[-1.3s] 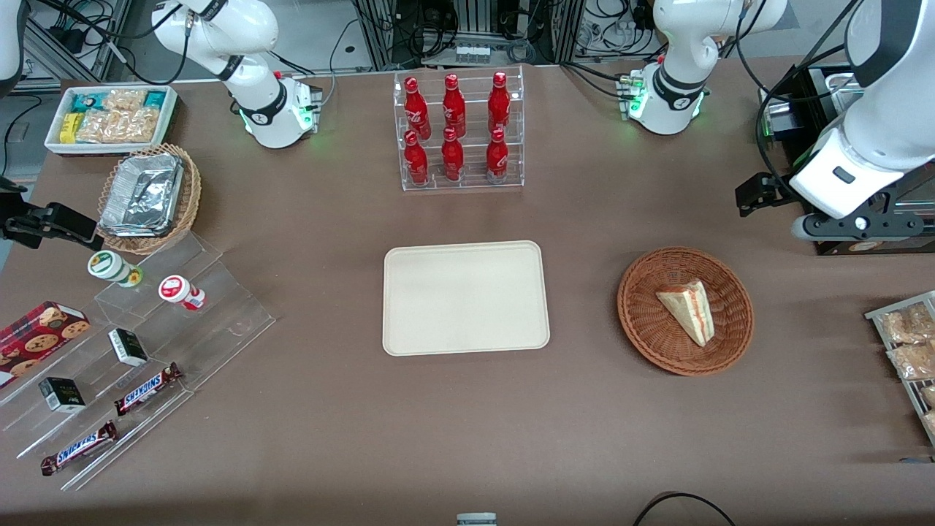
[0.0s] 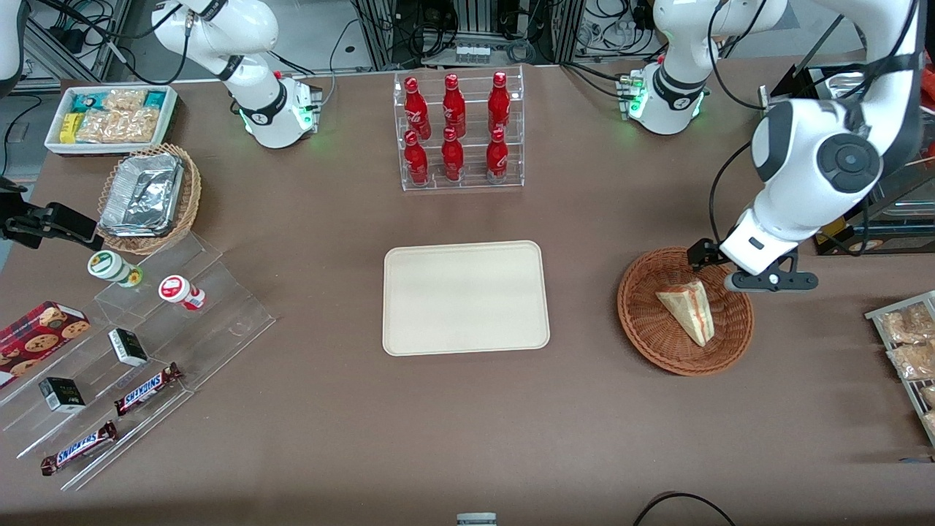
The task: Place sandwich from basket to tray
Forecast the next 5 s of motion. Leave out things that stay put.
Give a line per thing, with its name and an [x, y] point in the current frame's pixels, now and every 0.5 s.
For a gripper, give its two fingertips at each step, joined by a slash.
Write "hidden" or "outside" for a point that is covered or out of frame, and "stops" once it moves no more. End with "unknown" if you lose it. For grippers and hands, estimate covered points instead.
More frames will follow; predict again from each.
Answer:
triangular sandwich: [688, 310] [688, 310] [688, 310] [688, 310] [673, 311] [608, 308] [526, 304] [471, 300] stops
gripper: [696, 269]/[743, 269] [686, 289]/[727, 280] [680, 307]/[711, 286] [673, 305]/[699, 287] [679, 299]/[690, 293] [607, 283]/[615, 280] [519, 280]/[527, 278] [464, 280]/[471, 279] [458, 282]/[469, 279] [441, 282]/[480, 272] [507, 295]/[552, 285]

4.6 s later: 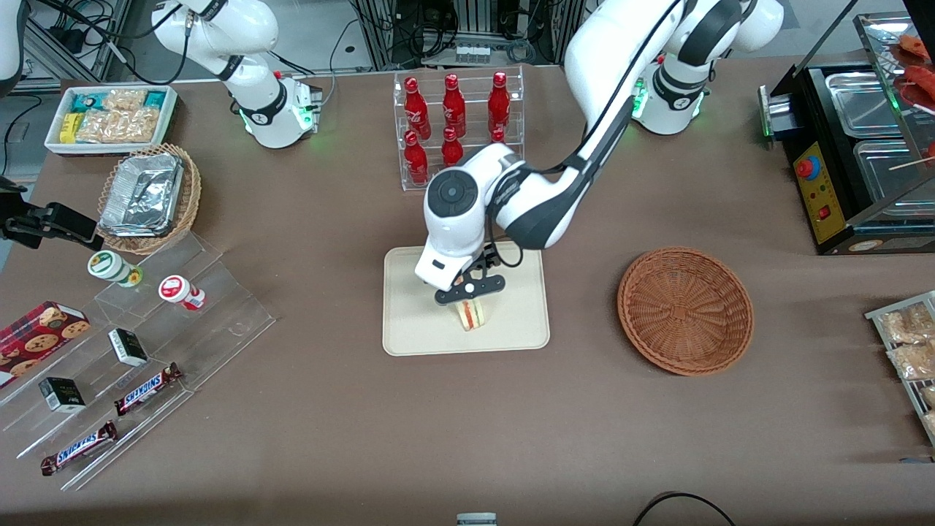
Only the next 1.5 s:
gripper: [442, 282]/[482, 272] [520, 297]/[566, 288] [619, 290]/[669, 288] [705, 241]/[760, 245]

